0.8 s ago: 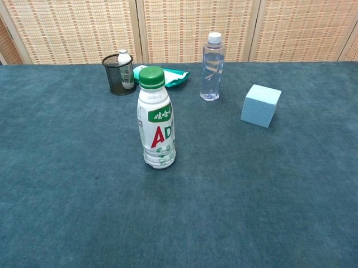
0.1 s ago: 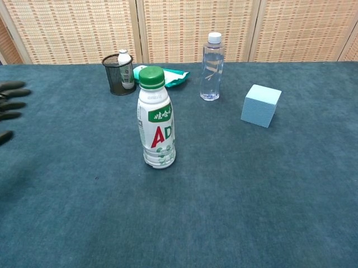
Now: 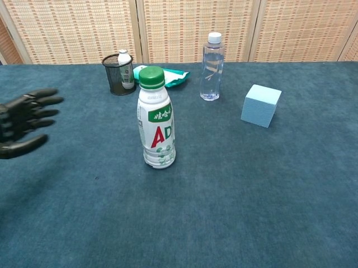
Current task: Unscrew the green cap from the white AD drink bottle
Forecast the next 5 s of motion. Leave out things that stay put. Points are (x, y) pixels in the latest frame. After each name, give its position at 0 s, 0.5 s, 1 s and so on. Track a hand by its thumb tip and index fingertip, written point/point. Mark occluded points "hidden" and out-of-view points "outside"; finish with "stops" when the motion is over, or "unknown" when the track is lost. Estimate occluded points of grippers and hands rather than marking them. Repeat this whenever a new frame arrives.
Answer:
white AD drink bottle: (157, 124) (157, 124) (160, 123) (165, 121) (162, 120) (163, 133) (163, 133) (162, 132) (164, 134) (165, 135) (166, 137)
green bottle cap: (152, 76) (152, 76) (159, 75) (170, 71) (167, 68) (168, 80) (168, 80) (167, 79) (169, 83) (172, 87) (172, 90)
left robot hand: (47, 137)/(57, 90) (129, 133)/(128, 93) (162, 137)/(159, 100) (174, 134)/(172, 104) (170, 131)/(169, 108) (170, 145)/(169, 121) (171, 146)/(169, 122) (169, 144)/(169, 121) (172, 148)/(171, 126) (175, 151)/(174, 130) (176, 152)/(175, 132)
right robot hand: outside outside outside outside outside (357, 87)/(341, 40) (266, 102)/(225, 65) (216, 114)/(181, 83) (208, 114)/(174, 81) (199, 115)/(165, 81) (191, 119)/(152, 82)

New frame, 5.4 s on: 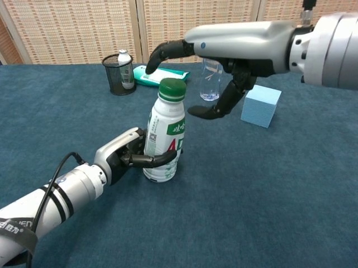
white AD drink bottle: (166, 136) (166, 135) (166, 133) (165, 133) (166, 134) (165, 133) (161, 132) (154, 130) (147, 126) (140, 121) (122, 144)
green bottle cap: (172, 88) (173, 87) (173, 83) (174, 84) (175, 83) (177, 79) (210, 89) (259, 129) (275, 155) (271, 165) (271, 165)
left robot hand: (176, 152)/(175, 131) (176, 151)/(175, 131) (176, 150)/(175, 128) (176, 152)/(175, 129) (177, 154)/(176, 131) (177, 155)/(175, 131) (173, 153)/(171, 129) (167, 151)/(165, 127) (156, 150)/(154, 122) (142, 147)/(141, 116) (106, 161)/(124, 113)
right robot hand: (189, 111)/(148, 73) (213, 112)/(175, 78) (195, 113)/(156, 75) (185, 100)/(155, 70) (181, 94)/(160, 76) (181, 91)/(162, 77) (215, 100)/(196, 88) (266, 137)/(244, 125) (295, 142)/(265, 118) (310, 119)/(270, 76) (357, 122)/(312, 79)

